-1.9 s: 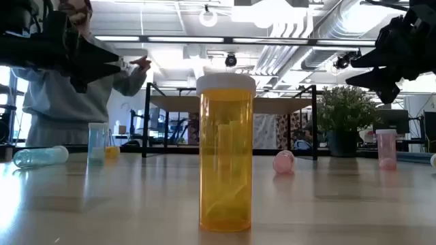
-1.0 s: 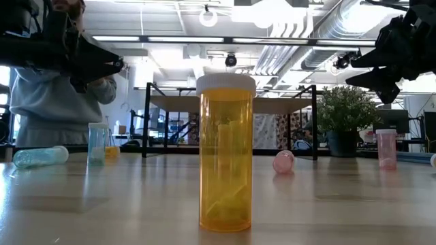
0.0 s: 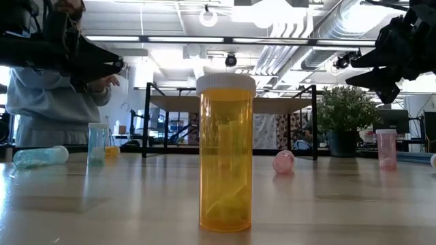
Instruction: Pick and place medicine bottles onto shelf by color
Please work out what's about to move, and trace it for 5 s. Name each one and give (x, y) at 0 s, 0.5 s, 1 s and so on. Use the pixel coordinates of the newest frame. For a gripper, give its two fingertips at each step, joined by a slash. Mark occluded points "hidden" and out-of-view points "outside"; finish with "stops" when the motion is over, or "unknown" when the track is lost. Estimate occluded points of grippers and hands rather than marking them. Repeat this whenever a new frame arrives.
robot's right gripper: (350, 68)/(346, 83) (350, 68)/(346, 83) (350, 68)/(345, 83) (350, 69)/(345, 84) (346, 51)/(343, 71) (347, 15)/(340, 37) outside/(342, 8) (355, 17)/(359, 37) (373, 61)/(387, 76) (377, 97)/(397, 105) (380, 122)/(401, 125)

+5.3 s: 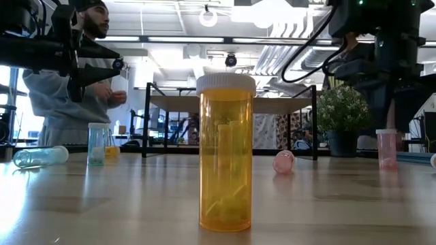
pink medicine bottle: (387, 149) (387, 149) (384, 148) (336, 105) (285, 51) (275, 40) (278, 57) (278, 84) (276, 89) (275, 93) (276, 94)
robot's right gripper: (377, 131)/(398, 133) (377, 143)/(397, 144) (382, 145)/(392, 145) (330, 102)/(339, 106) (275, 35)/(282, 42) (272, 30)/(276, 34) (280, 59)/(283, 61) (276, 85)/(279, 85) (274, 92)/(276, 93) stops

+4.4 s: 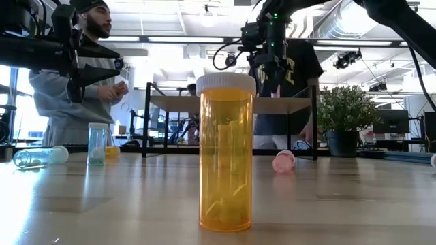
blue medicine bottle: (97, 144) (97, 144) (97, 144) (97, 144) (97, 144) (97, 144) (97, 144) (97, 144) (102, 144) (114, 150) (120, 154)
robot's left gripper: (121, 72)/(121, 57) (121, 72)/(121, 57) (121, 72)/(121, 57) (121, 72)/(121, 56) (119, 52)/(116, 35) (114, 41)/(109, 25) (108, 70)/(99, 54) (105, 103)/(95, 94) (104, 124)/(96, 119) (105, 134)/(97, 130) (98, 123)/(95, 117)
robot's right gripper: (274, 94)/(277, 94) (273, 94)/(278, 94) (272, 94)/(278, 94) (272, 81)/(278, 81) (269, 48)/(276, 51) (259, 17)/(268, 24) (263, 14)/(272, 21) (273, 6)/(281, 13) stops

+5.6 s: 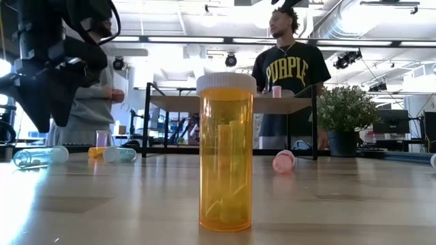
blue medicine bottle: (41, 157) (40, 157) (38, 157) (41, 156) (50, 152) (82, 126) (129, 83) (169, 48) (178, 43) (191, 42) (199, 38)
robot's left gripper: (44, 132)/(60, 127) (40, 150)/(58, 148) (34, 160)/(52, 160) (35, 160)/(47, 160) (46, 160)/(55, 159) (89, 128)/(96, 123) (149, 71)/(153, 62) (175, 49)/(178, 43) (180, 41)/(184, 39) (194, 37)/(198, 35) (201, 34)/(204, 30)
robot's right gripper: (273, 6)/(281, 13) (273, 6)/(281, 13) (273, 6)/(281, 13) (273, 6)/(281, 13) (273, 6)/(281, 13) (273, 6)/(281, 13) (273, 6)/(281, 13) (270, 5)/(278, 12) outside/(266, 2) outside outside/(231, 2)

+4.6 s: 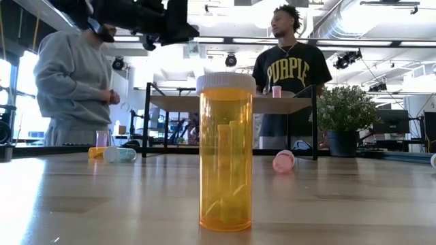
blue medicine bottle: (194, 41) (200, 37) (200, 38) (200, 39) (199, 40) (199, 40) (198, 41) (198, 41) (200, 43) (204, 45) (215, 52)
robot's left gripper: (195, 37)/(200, 34) (201, 34)/(205, 30) (201, 39)/(204, 36) (202, 36)/(205, 33) (202, 36)/(205, 33) (202, 36)/(205, 34) (201, 37)/(205, 34) (200, 39)/(204, 36) (200, 40)/(205, 36) (196, 44)/(204, 39) (187, 46)/(194, 41)
robot's right gripper: outside outside/(228, 1) outside (200, 8)/(205, 19) (195, 17)/(201, 28) (192, 25)/(199, 36) (193, 28)/(198, 35) (193, 29)/(198, 35) (193, 29)/(198, 36) (198, 36)/(203, 41) (211, 43)/(215, 47)

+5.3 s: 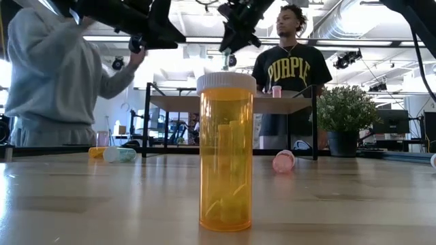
blue medicine bottle: (226, 60) (229, 72) (227, 76) (211, 84) (215, 89) (217, 93) (218, 94) hidden hidden hidden hidden
robot's left gripper: (179, 46)/(186, 41) (175, 48)/(183, 43) (175, 48)/(183, 43) (175, 48)/(182, 43) (175, 48)/(182, 43) (175, 48)/(182, 43) (175, 48)/(182, 43) (175, 48)/(182, 43) (175, 49)/(182, 44) (167, 59)/(173, 54) (130, 70)/(135, 67)
robot's right gripper: (221, 52)/(226, 56) (225, 69)/(230, 72) (220, 68)/(225, 71) (207, 74)/(211, 76) (208, 83)/(213, 85) (210, 86)/(214, 88) (210, 88)/(214, 90) (209, 87)/(215, 90) (209, 82)/(217, 86) (216, 57)/(223, 62) (225, 50)/(233, 56)

